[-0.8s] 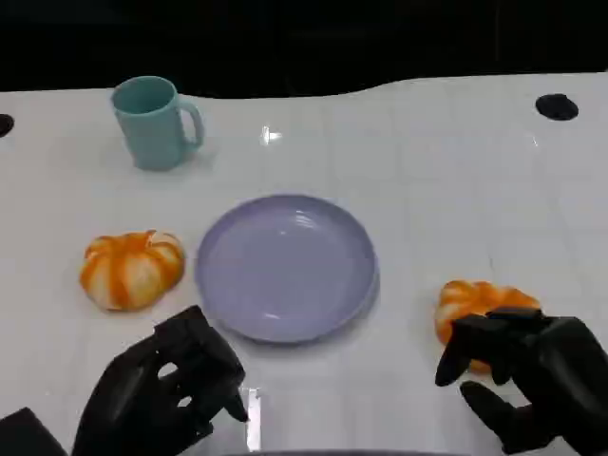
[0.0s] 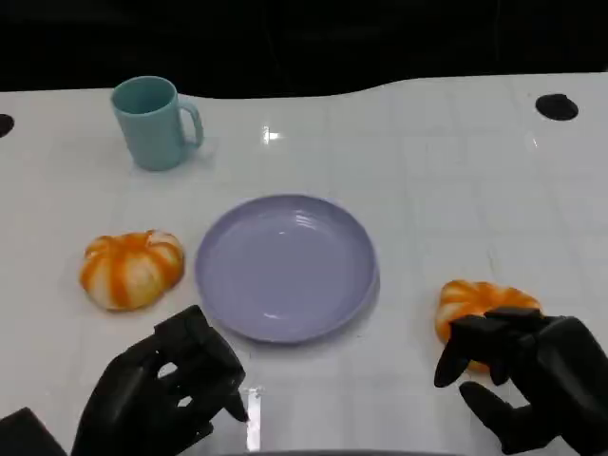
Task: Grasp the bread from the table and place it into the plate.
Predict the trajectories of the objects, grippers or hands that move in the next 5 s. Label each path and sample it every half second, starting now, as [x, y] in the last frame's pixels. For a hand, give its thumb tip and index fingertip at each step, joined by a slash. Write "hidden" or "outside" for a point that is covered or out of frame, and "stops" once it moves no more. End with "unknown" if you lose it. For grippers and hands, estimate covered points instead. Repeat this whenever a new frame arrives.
orange striped bread roll: [488, 325] [488, 325] [488, 325] [488, 325] [484, 321] [482, 314] [485, 302] [474, 277] [399, 237] [340, 236] [295, 256]
hand on the left: [245, 420]/[234, 388] [245, 419]/[233, 388] [245, 419]/[233, 388] [246, 420]/[234, 388] [247, 420]/[235, 388] [247, 421]/[236, 389] [248, 421]/[236, 389] [249, 418]/[237, 387] [251, 420]/[239, 389] [255, 431]/[244, 400] [258, 438]/[247, 407]
hand on the right: [462, 385]/[438, 384] [465, 379]/[427, 343] [482, 389]/[438, 298] [491, 396]/[443, 284] [484, 386]/[442, 287] [468, 361]/[440, 296] [462, 342]/[443, 291] [456, 315]/[433, 268] [383, 276]/[361, 229] [325, 273]/[298, 223] [294, 273]/[264, 210]

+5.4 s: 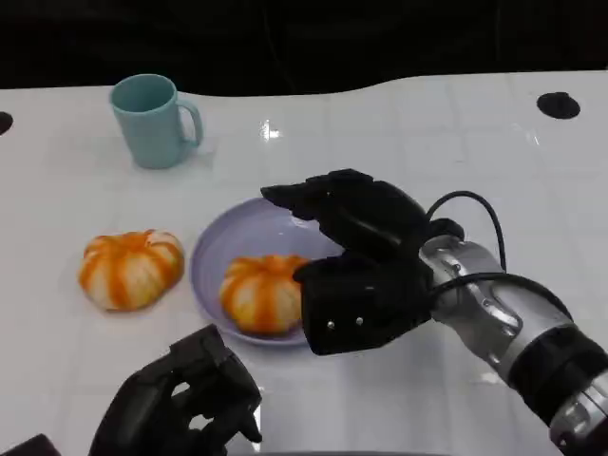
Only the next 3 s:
hand on the left: [260, 441]/[249, 409] [259, 433]/[248, 403] [261, 431]/[249, 400] [263, 428]/[251, 396] [260, 426]/[248, 395] [251, 425]/[239, 393] [245, 425]/[234, 392]
hand on the right: [294, 276]/[261, 191] [302, 281]/[265, 187] [356, 314]/[320, 247] [428, 351]/[402, 336] [460, 373]/[440, 374] [461, 377]/[439, 376] [462, 379]/[439, 378]

